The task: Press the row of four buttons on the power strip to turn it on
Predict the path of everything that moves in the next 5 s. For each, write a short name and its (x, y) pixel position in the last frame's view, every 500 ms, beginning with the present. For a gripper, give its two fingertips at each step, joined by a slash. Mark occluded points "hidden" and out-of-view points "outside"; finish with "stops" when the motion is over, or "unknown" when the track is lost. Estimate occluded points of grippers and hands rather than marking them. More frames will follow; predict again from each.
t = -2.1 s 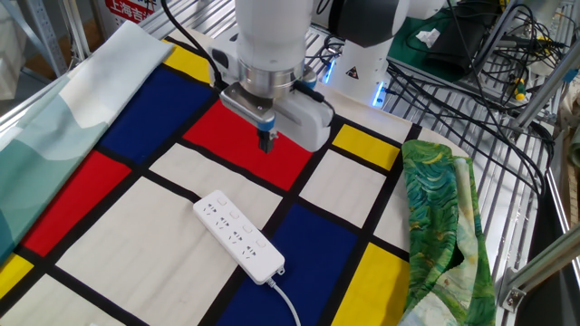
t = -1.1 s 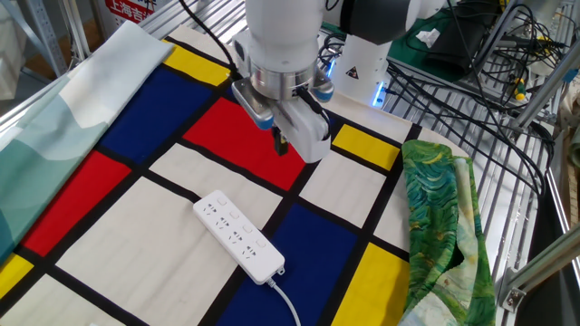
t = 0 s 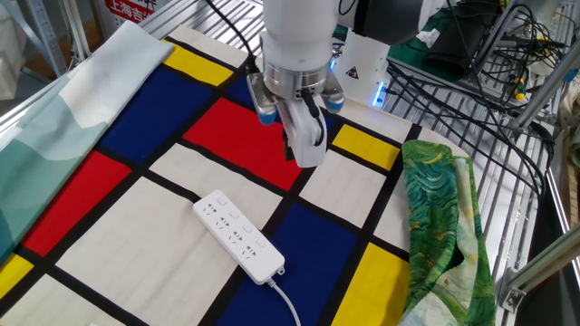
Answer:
gripper: (290, 157)/(290, 157) (290, 162)/(290, 162) (290, 162)/(290, 162) (289, 164)/(289, 164) (288, 165)/(288, 165) (290, 165)/(290, 165) (290, 166)/(290, 166) (290, 166)/(290, 166) (292, 167)/(292, 167) (294, 177)/(294, 177) (296, 190)/(296, 190)

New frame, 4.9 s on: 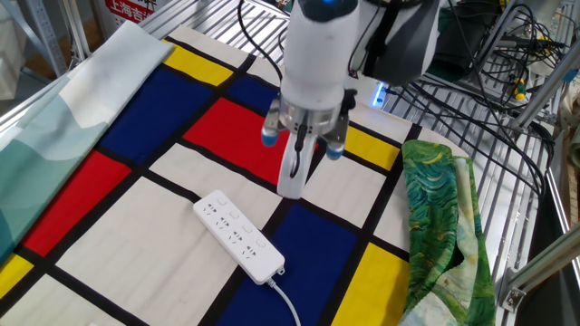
gripper: (296, 189)/(296, 189) (290, 200)/(290, 200) (285, 207)/(285, 207) (281, 214)/(281, 214) (276, 220)/(276, 220) (273, 224)/(273, 224) (272, 226)/(272, 226) (271, 229)/(271, 229) (271, 229)/(271, 229) (271, 229)/(271, 229) (285, 217)/(256, 242)

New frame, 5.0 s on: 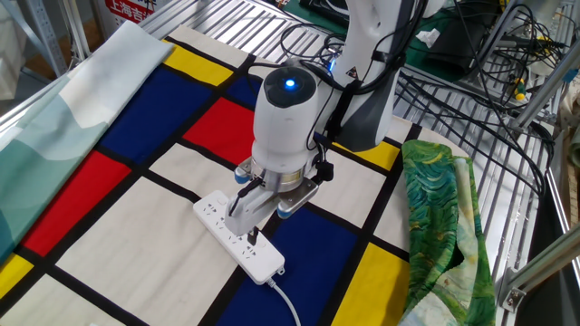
gripper: (285, 217)/(256, 242) (286, 212)/(257, 236) (289, 213)/(261, 237) (291, 214)/(263, 237) (293, 214)/(267, 238) (293, 214)/(266, 238) (293, 215)/(266, 238) (292, 217)/(265, 240) stops

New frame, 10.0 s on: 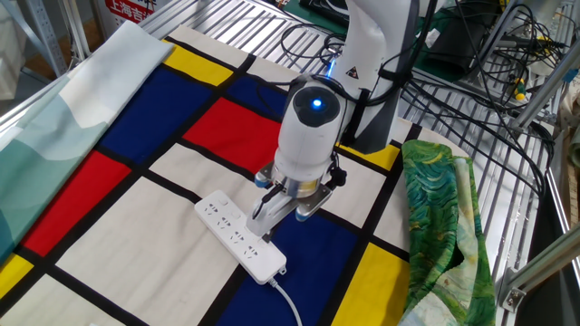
gripper: (295, 216)/(269, 239) (295, 214)/(269, 238) (293, 212)/(268, 236) (288, 207)/(263, 231) (284, 204)/(260, 228) (280, 202)/(255, 226) stops

